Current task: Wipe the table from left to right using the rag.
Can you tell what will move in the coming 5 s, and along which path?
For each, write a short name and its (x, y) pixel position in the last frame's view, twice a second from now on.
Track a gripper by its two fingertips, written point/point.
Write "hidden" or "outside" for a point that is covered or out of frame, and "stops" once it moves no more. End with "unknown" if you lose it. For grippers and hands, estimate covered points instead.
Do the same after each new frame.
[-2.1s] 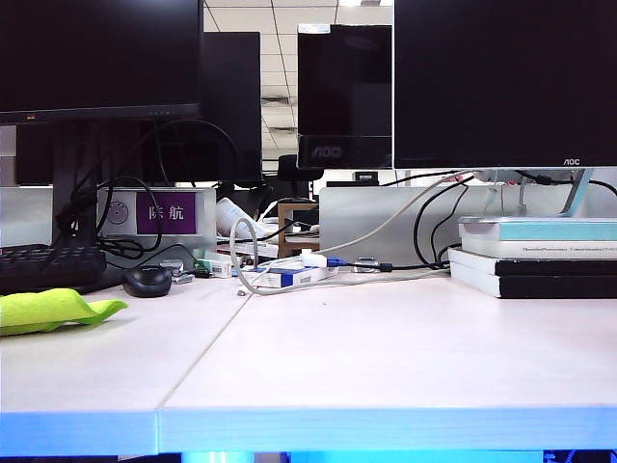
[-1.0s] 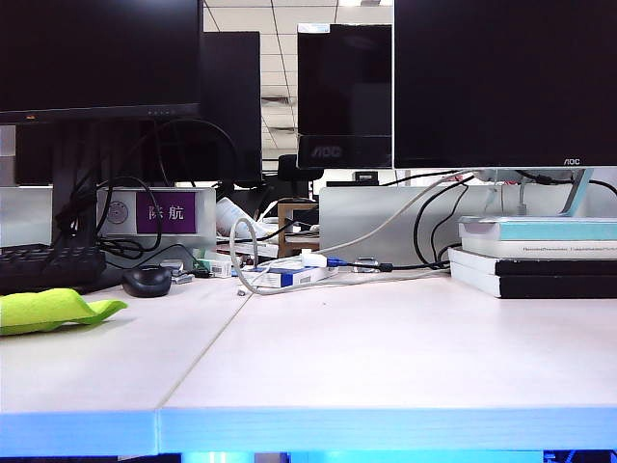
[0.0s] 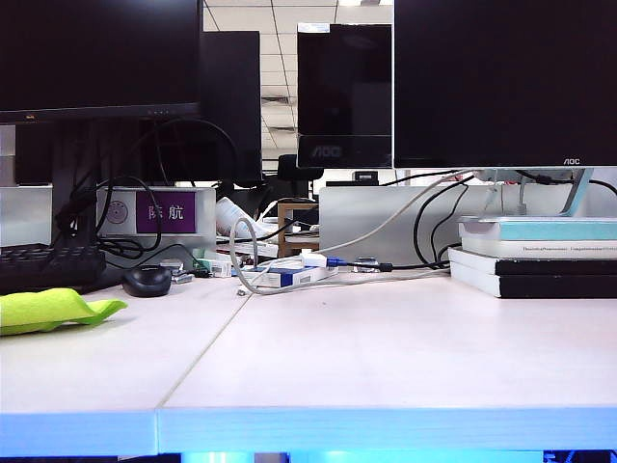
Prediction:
lime green rag: (34, 313) (34, 313) (34, 313) (34, 313) (32, 313) (27, 310) (44, 314) (78, 323) (103, 329) (133, 334) (170, 337)
robot's left gripper: outside outside outside outside outside outside (13, 342)/(16, 342) (75, 350)/(77, 351) (110, 357)/(113, 357) (141, 363)/(144, 364) (194, 369)/(196, 369)

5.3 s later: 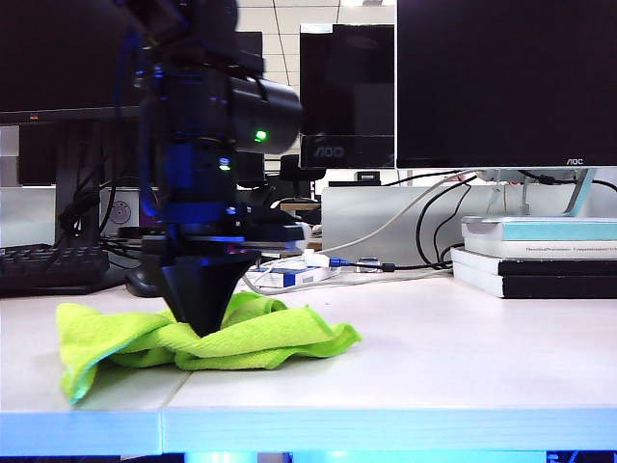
lime green rag: (195, 339) (286, 340) (369, 342) (436, 344) (501, 345) (555, 346) (580, 348) (595, 350) (604, 350) (608, 348) (611, 346)
robot's left gripper: (216, 369)/(219, 370) (292, 370)/(295, 371) (369, 366)/(372, 366) (437, 370)/(440, 370) (495, 372)/(499, 372) (579, 365)/(583, 365) outside outside outside outside outside

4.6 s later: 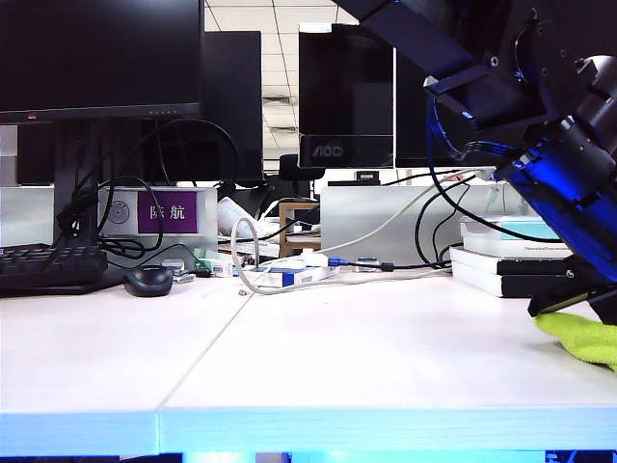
lime green rag: (609, 347) (611, 346) (612, 346) (613, 343) (613, 333) (612, 312) (607, 250) (606, 207) (591, 187) (582, 133) (583, 100)
robot's left gripper: outside outside outside outside outside outside outside outside (608, 42)/outside outside outside

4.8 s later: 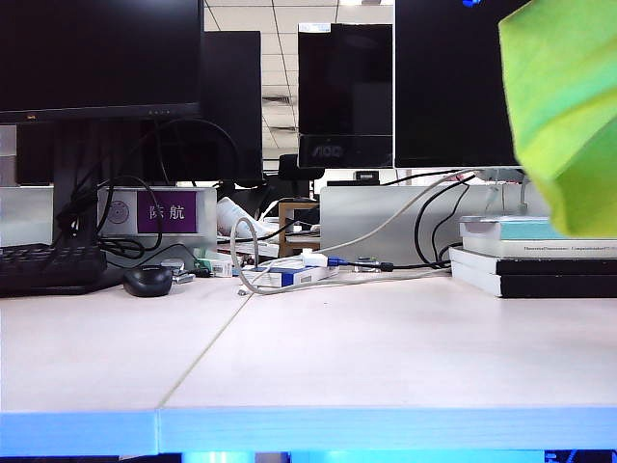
lime green rag: (585, 110) (581, 89) (581, 89) (585, 94) (583, 105) (580, 154) (574, 265) (571, 310) stops
robot's right gripper: outside outside outside (599, 8)/outside (584, 64)/(591, 64) (598, 107)/(601, 107) (555, 34)/(613, 38) outside outside outside outside

